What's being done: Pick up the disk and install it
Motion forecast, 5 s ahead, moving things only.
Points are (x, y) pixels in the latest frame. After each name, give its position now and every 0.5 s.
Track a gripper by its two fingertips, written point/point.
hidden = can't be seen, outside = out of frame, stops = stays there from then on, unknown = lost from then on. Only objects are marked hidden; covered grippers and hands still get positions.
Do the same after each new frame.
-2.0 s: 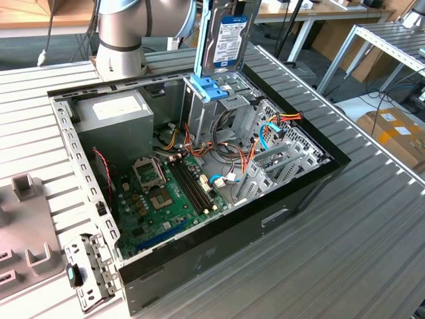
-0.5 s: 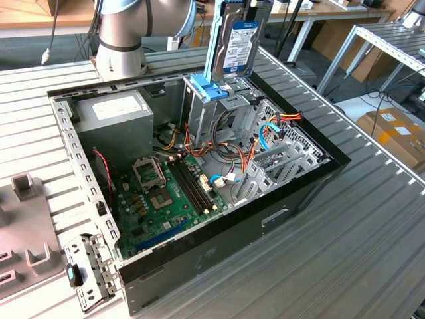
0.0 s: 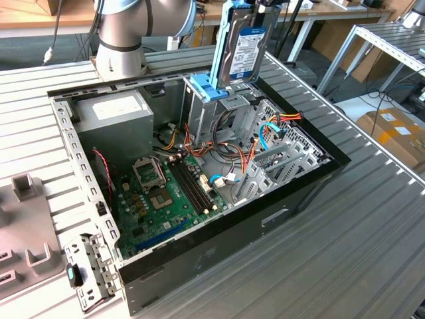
hard disk in blue caddy: (244, 44) (248, 48) (253, 52) (258, 56) (259, 58) (260, 59) (261, 60) (264, 62) (266, 64) (269, 66) (272, 69)
gripper: (247, 18)/(256, 25) (252, 22)/(261, 29) (256, 26)/(266, 33) (261, 30)/(271, 37) (264, 31)/(273, 39) (265, 33)/(275, 40) (266, 33)/(275, 40) (266, 33)/(275, 40) (270, 36)/(280, 44) (274, 40)/(284, 47) (276, 41)/(287, 49)

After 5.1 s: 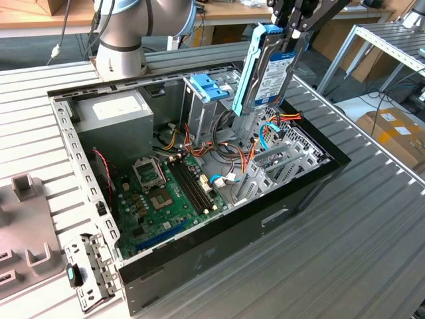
hard disk in blue caddy: (272, 69) (275, 71) (277, 72) (278, 74) (280, 75) (280, 76) (281, 76) (282, 77) (284, 79) stops
gripper: (277, 42)/(287, 50) (279, 44)/(290, 52) (281, 45)/(292, 53) (283, 46)/(293, 55) (284, 47)/(295, 56) (285, 48)/(296, 57) (285, 48)/(296, 57) (285, 48)/(296, 57) (287, 50)/(298, 59) stops

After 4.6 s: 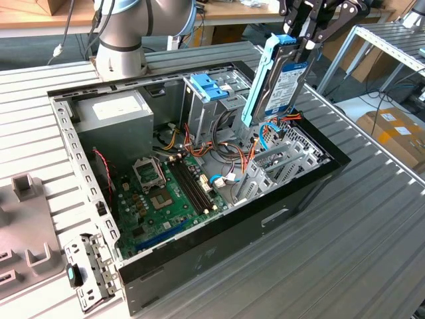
hard disk in blue caddy: (285, 80) (285, 80) (286, 81) (289, 83) (293, 87) (297, 91) (300, 94) (303, 96) (306, 99) (308, 101) (309, 103)
gripper: (289, 51)/(300, 60) (289, 52)/(300, 60) (289, 52)/(300, 60) (292, 54)/(303, 63) (298, 58)/(309, 67) (302, 61)/(314, 71) (310, 67)/(322, 77) (313, 70)/(325, 80) stops

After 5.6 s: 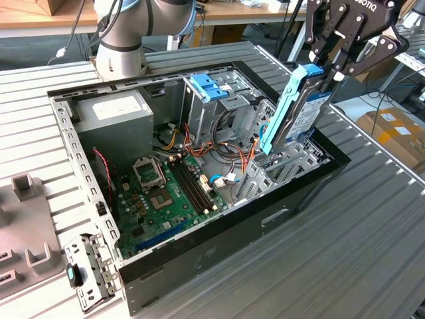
hard disk in blue caddy: (307, 109) (307, 110) (306, 111) (306, 112) (306, 113) (306, 115) (305, 116) (304, 118) (302, 120) stops
gripper: (314, 77)/(326, 87) (313, 79)/(326, 89) (312, 82)/(324, 92) (312, 82)/(324, 92) (313, 83)/(325, 93) (312, 84)/(324, 95) (311, 87)/(323, 97) (311, 87)/(323, 97) (310, 90)/(322, 100) stops

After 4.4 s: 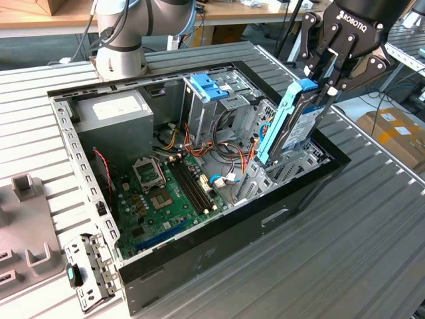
hard disk in blue caddy: (301, 122) (301, 122) (300, 123) (299, 124) (298, 126) (295, 131) (293, 135) (291, 140) (288, 144) (286, 149) (283, 154)
gripper: (309, 92)/(321, 102) (308, 92)/(320, 102) (307, 94)/(319, 104) (307, 95)/(318, 105) (307, 95)/(318, 105) (305, 98)/(316, 108) (301, 105)/(312, 115) (298, 111)/(308, 121) (295, 116)/(305, 126) (292, 121)/(302, 131) (290, 125)/(300, 135)

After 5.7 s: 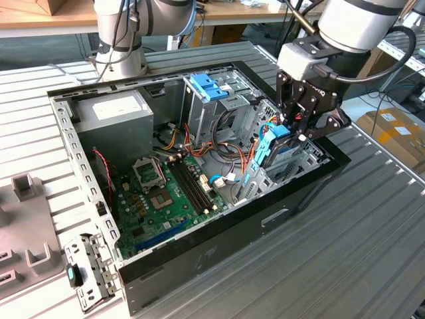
hard disk in blue caddy: (280, 160) (277, 164) (275, 168) (272, 172) (270, 176) stops
gripper: (285, 133)/(295, 142) (284, 136)/(293, 146) (284, 136)/(293, 146) (283, 136)/(293, 146) (283, 135)/(294, 147) (280, 131)/(298, 150) (278, 133)/(297, 152) (277, 136)/(295, 155) (276, 139)/(294, 158) stops

